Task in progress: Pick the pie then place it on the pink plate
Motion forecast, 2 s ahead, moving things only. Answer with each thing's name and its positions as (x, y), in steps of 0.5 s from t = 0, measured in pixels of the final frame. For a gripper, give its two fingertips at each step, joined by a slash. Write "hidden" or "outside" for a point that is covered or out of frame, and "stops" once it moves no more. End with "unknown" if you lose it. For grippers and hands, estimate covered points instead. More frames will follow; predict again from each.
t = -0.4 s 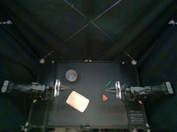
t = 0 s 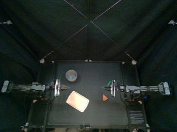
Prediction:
right gripper: (101, 88)/(101, 87) (100, 87)/(101, 83) (104, 92)/(103, 83) (105, 95)/(103, 85) (103, 97)/(99, 87)

